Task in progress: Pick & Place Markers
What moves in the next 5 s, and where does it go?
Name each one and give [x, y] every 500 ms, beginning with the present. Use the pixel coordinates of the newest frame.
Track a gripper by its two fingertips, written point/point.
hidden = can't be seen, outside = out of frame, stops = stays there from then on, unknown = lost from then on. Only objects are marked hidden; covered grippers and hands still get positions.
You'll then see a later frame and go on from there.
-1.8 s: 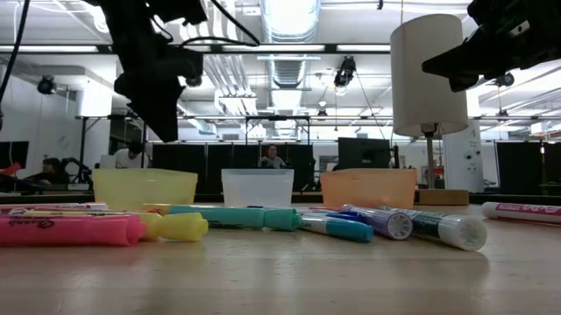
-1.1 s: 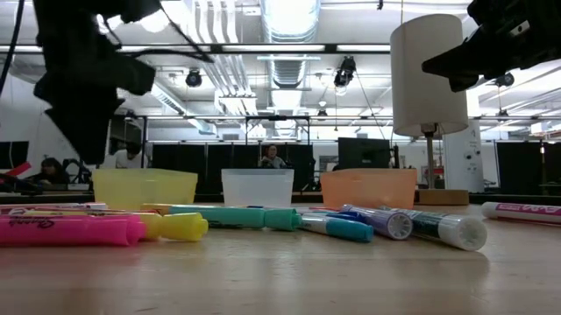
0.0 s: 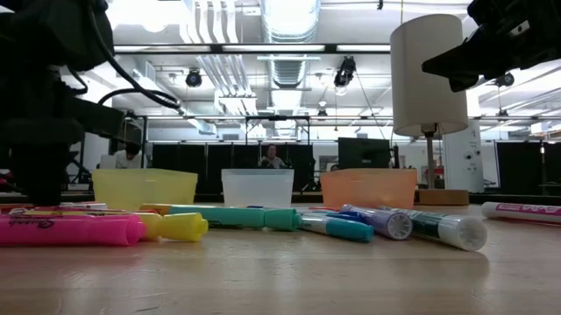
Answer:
red-capped marker: [37, 208] [62, 164] [128, 125] [148, 147] [155, 168] hidden hidden hidden hidden hidden hidden
robot's left gripper: [50, 213]/[51, 214] [73, 172]/[73, 174] [140, 122]/[141, 125] [153, 150]/[156, 151] [158, 166]/[162, 167] [151, 181]/[156, 182] [147, 179]/[157, 181] [145, 166]/[156, 168] [146, 155]/[155, 153] [129, 143]/[136, 136] [110, 163]/[115, 160]

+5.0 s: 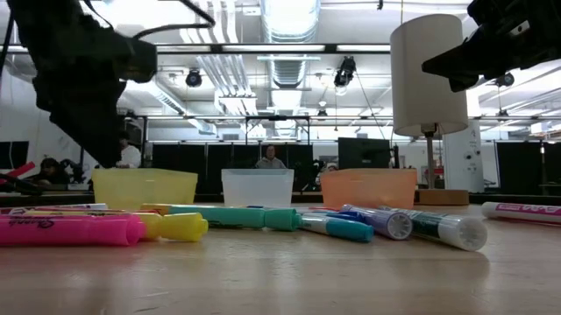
pink Expo marker: [48, 211] [45, 211] [42, 212] [45, 199] [74, 140] [126, 125] [140, 140] hidden hidden hidden hidden
robot's left gripper: [110, 163]/[115, 160] [86, 199]/[92, 200] [73, 223]/[76, 227] [85, 189]/[88, 191] [124, 121]/[128, 122] [152, 116]/[156, 117] [158, 153]/[163, 154] [161, 186]/[166, 187] [159, 184]/[170, 187] [162, 155]/[173, 157] [181, 132]/[188, 128]

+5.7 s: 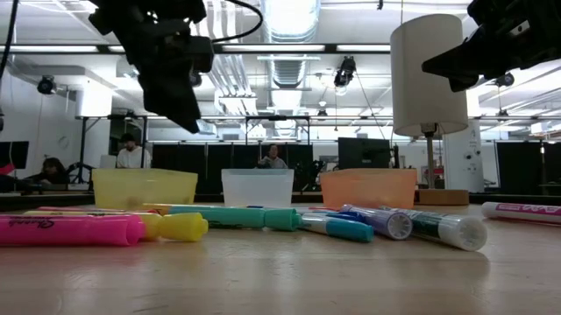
pink Expo marker: [536, 214] [536, 214] [536, 214] [536, 214] [536, 214] [536, 214] [536, 214] [536, 214] [536, 214] [532, 214] [501, 198]
robot's left gripper: [194, 128]/[196, 117] [173, 125]/[171, 110] [152, 149]/[148, 135] [156, 130]/[149, 115] [137, 88]/[125, 67] [130, 66]/[114, 42] stops
robot's right gripper: [422, 68]/[422, 68] [422, 68]/[422, 68] [422, 68]/[422, 68] [422, 68]/[422, 68] [422, 68]/[422, 68] [421, 64]/[421, 64] [414, 26]/[414, 26] [431, 95]/[437, 109] [510, 166]/[522, 170] [541, 215]/[552, 215] [529, 225]/[532, 224]

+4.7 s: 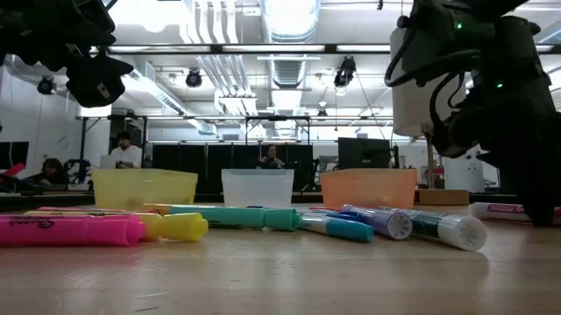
pink Expo marker: [529, 214] [481, 188] [377, 113] [272, 39] [221, 23] [213, 21] [212, 22] [199, 45] [167, 109] [153, 134] [146, 164]
robot's left gripper: [127, 66]/[112, 41] [128, 67]/[114, 42] [162, 37]/[151, 13] [189, 21]/outside [217, 22]/outside [218, 12]/outside [215, 3]/outside [206, 31]/[204, 24] [166, 93]/[169, 91] [157, 118]/[161, 118] [152, 148]/[156, 147]
robot's right gripper: [547, 231]/[555, 230] [468, 193]/[471, 193] [314, 71]/[317, 75] [255, 26]/[258, 32] [216, 18]/[218, 24] [207, 15]/[210, 21] [208, 19]/[212, 27] [230, 61]/[238, 72] [245, 85]/[253, 95] stops

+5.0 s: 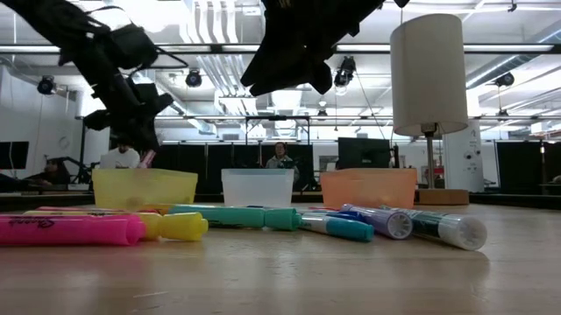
dark green Expo marker: [432, 227] [432, 227] [432, 227] [432, 227] [432, 227] [432, 227] [432, 227] [432, 227] [433, 226] [422, 204] [352, 102]
purple Expo marker: [376, 220] [376, 220] [376, 220] [376, 220] [376, 220] [376, 220] [376, 220] [376, 220] [370, 221] [340, 224] [328, 226]
teal-capped Sharpie marker: [331, 227] [331, 227] [331, 227] [331, 227] [331, 227] [331, 227] [331, 227] [331, 227] [329, 227] [284, 232] [256, 235]
green highlighter: [234, 218] [234, 218] [234, 218] [234, 218] [234, 218] [234, 218] [234, 218] [234, 218] [233, 218] [207, 221] [190, 223]
blue-capped marker: [331, 218] [331, 218] [331, 218] [331, 218] [331, 218] [331, 218] [331, 218] [331, 218] [326, 218] [296, 220] [280, 221]
robot's left gripper: [152, 148]/[156, 147] [154, 167]/[159, 166] [146, 163]/[155, 163] [167, 130]/[174, 127] [186, 85]/[190, 76] [195, 64]/[197, 53] [194, 66]/[196, 56] [192, 72]/[194, 61] [184, 51]/[185, 39] [182, 47]/[183, 34] [185, 21]/[182, 4]
robot's right gripper: [245, 84]/[252, 92] [247, 87]/[253, 94] [249, 91]/[255, 97] [297, 128]/[302, 134] [379, 147]/[385, 153] [401, 150]/[408, 155] [424, 147]/[431, 152] [424, 179]/[445, 189] [426, 248]/[447, 250] [439, 230]/[443, 230] [363, 104]/[367, 107]

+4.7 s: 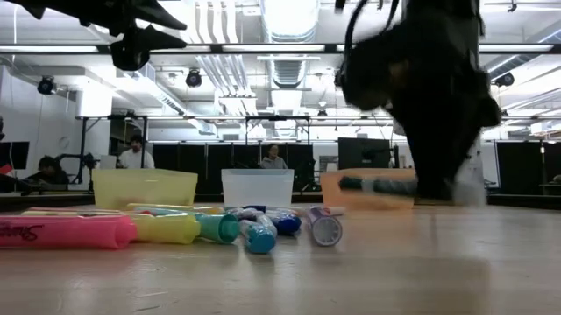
dark green Expo marker: [414, 189] [311, 45] [277, 10] [268, 5] hidden hidden hidden hidden hidden [229, 1] [187, 69]
robot's left gripper: [184, 43]/[185, 28] outside outside outside outside outside outside outside outside outside [178, 89]/[181, 87]
robot's right gripper: [429, 196]/[433, 197] [315, 46]/[319, 51] [277, 19]/[280, 24] [264, 6]/[266, 11] outside outside outside outside outside outside/[244, 9] [250, 15]/[257, 31]

